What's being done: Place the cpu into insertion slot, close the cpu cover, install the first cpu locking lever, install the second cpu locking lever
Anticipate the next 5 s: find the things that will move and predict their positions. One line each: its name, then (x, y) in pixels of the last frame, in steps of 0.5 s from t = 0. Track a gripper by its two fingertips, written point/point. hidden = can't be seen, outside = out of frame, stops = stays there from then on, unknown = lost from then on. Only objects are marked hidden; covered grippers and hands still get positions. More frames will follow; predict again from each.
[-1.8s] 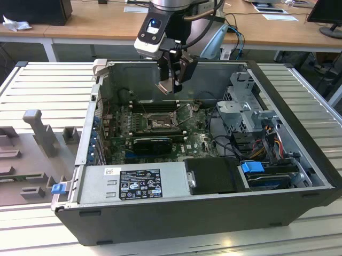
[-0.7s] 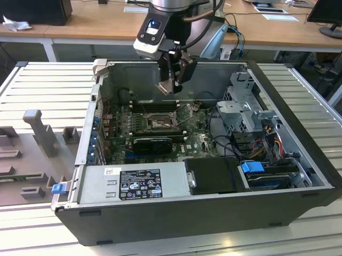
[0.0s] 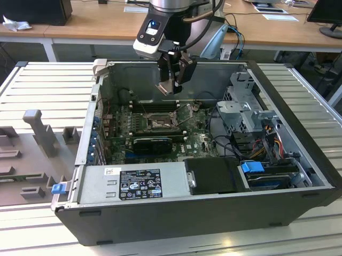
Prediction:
square silver CPU: (168, 87) (168, 87) (169, 88) (169, 89) (169, 90) (169, 90) (169, 91) (170, 92) (170, 93) (170, 96) (169, 99)
gripper: (176, 93)/(166, 83) (176, 93)/(166, 83) (176, 94)/(166, 83) (175, 95)/(167, 84) (175, 96)/(168, 85) (175, 97)/(168, 86) (175, 97)/(168, 86) (174, 98)/(169, 87) (174, 100)/(169, 88) (173, 103)/(169, 92) (172, 106)/(169, 94)

